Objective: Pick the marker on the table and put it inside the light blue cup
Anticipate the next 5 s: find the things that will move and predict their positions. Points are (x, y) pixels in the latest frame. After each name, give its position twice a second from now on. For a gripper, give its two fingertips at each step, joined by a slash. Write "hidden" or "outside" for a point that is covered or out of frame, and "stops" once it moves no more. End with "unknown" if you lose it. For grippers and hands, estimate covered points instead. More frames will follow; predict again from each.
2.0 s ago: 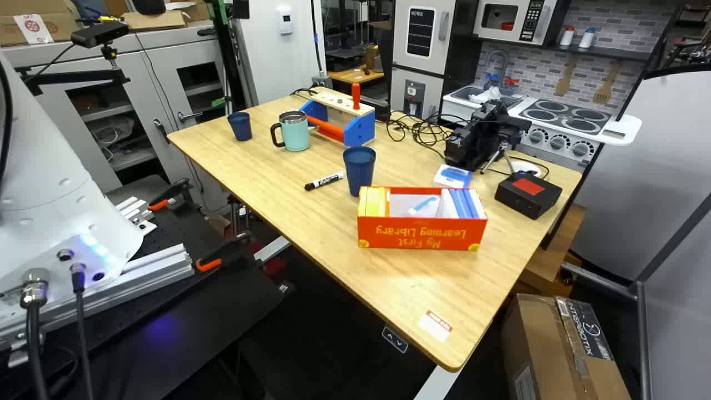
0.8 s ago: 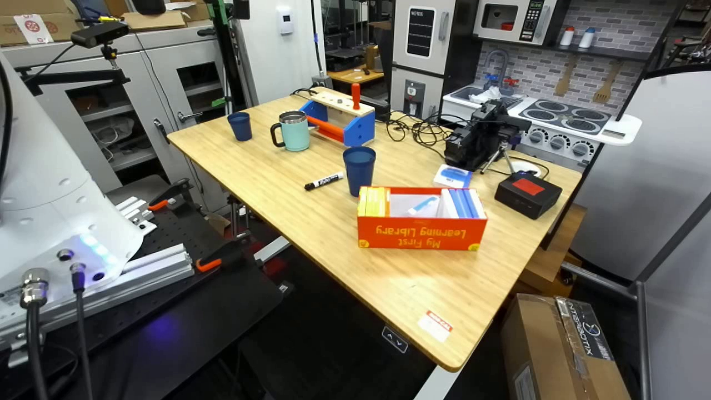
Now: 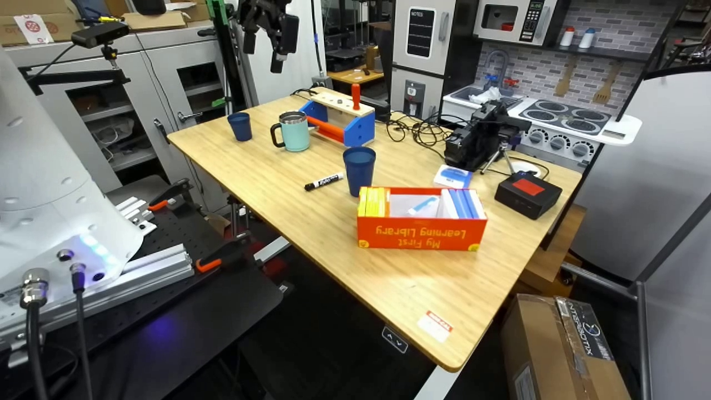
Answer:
gripper: (277, 73)/(251, 56) (260, 101)/(247, 85) (254, 109)/(245, 98) (260, 110)/(250, 99) (276, 121)/(269, 111) (296, 128)/(280, 121) (303, 132)/(284, 125) (309, 143)/(289, 135) (322, 162)/(302, 150) (319, 180)/(301, 165) (316, 187)/(300, 170)

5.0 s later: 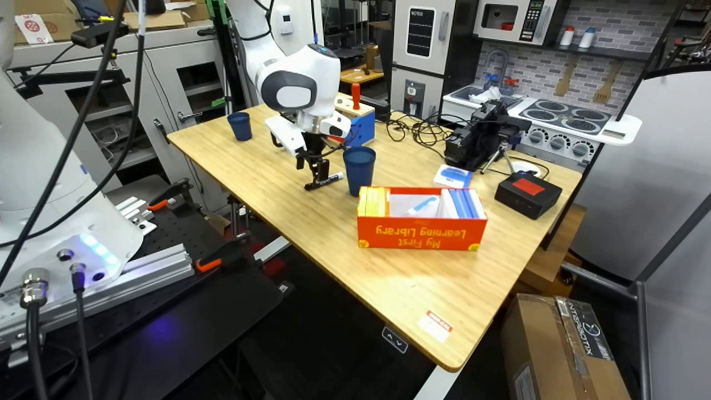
black and white marker: (324, 181) (324, 181) (323, 179) (321, 177) (324, 165) (323, 137) (307, 114) (295, 104) (294, 102) (300, 79) (308, 79)
gripper: (316, 187)/(300, 170) (314, 191)/(305, 180) (312, 189)/(309, 185) (311, 186)/(307, 183) (314, 177)/(310, 174) (319, 147)/(314, 145) (307, 118)/(301, 119) (300, 106)/(293, 107) (300, 105)/(293, 107) (307, 82)/(300, 84) (314, 83)/(308, 84)

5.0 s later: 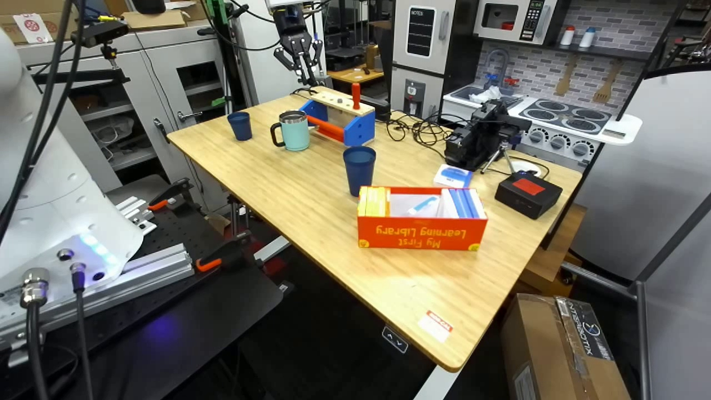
black and white marker: (308, 79) (300, 82) (298, 83) (298, 83) (297, 80) (297, 78) (297, 84) (294, 93) (291, 99) (293, 115) (294, 120)
gripper: (314, 83)/(308, 84) (307, 85)/(301, 87) (304, 86)/(298, 87) (304, 86)/(298, 87) (303, 84)/(297, 85) (303, 79)/(297, 79) (303, 85)/(297, 86) (299, 94)/(293, 94) (297, 99)/(292, 99) (301, 101)/(286, 100) (307, 93)/(280, 90)

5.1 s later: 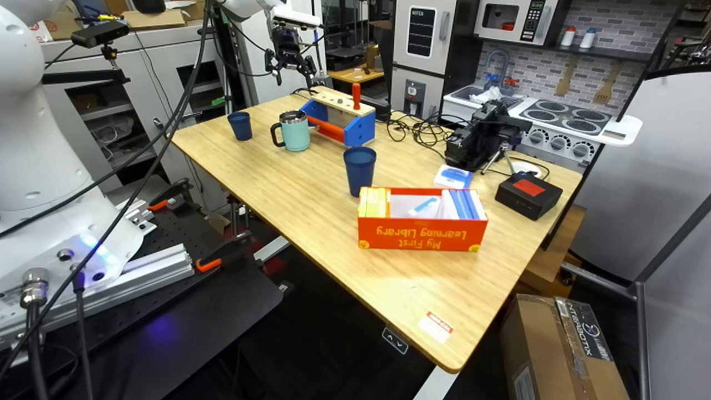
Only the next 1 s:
gripper: (309, 87)/(282, 85) (320, 67)/(294, 68) (316, 70)/(288, 72)

